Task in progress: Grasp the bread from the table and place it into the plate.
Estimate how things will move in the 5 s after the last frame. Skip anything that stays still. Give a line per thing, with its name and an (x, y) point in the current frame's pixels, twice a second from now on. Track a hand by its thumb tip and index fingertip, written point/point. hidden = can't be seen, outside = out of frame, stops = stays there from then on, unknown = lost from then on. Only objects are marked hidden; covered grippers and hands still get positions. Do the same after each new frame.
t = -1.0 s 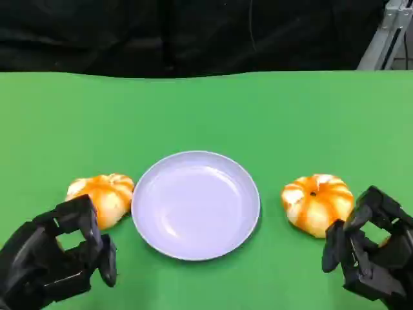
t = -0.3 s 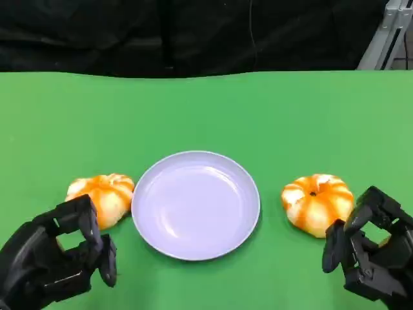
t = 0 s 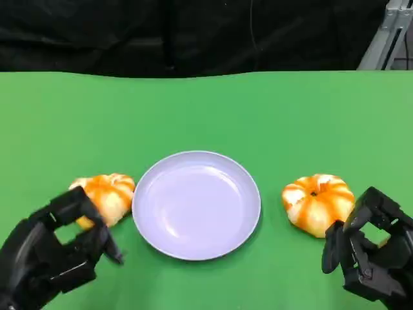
orange striped bread roll: (100, 201) (100, 201) (100, 201) (99, 201) (102, 198) (105, 196) (102, 178) (97, 156) (125, 157) (173, 175) (221, 207)
left robot hand: (122, 262)/(105, 227) (113, 247)/(106, 173) (108, 240)/(116, 171) (105, 223)/(105, 180) (111, 222)/(108, 178) (117, 220)/(110, 177) (115, 204)/(107, 162) (110, 183)/(101, 143) (136, 185)/(128, 146) (183, 204)/(178, 163) (195, 220)/(211, 158)
right robot hand: (326, 272)/(346, 231) (321, 271)/(341, 231) (321, 271)/(341, 231) (318, 271)/(337, 231) (318, 271)/(337, 231) (318, 271)/(337, 231) (320, 271)/(339, 231) (321, 271)/(341, 231) (321, 271)/(340, 231) (319, 272)/(338, 231) (318, 271)/(336, 230)

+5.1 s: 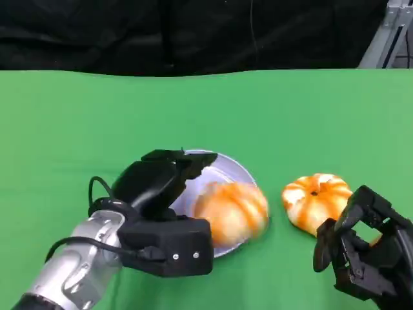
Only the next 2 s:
left robot hand: (196, 223)/(217, 156) (188, 225)/(208, 152) (177, 199)/(181, 157) (136, 267)/(131, 224) (121, 297)/(115, 257)

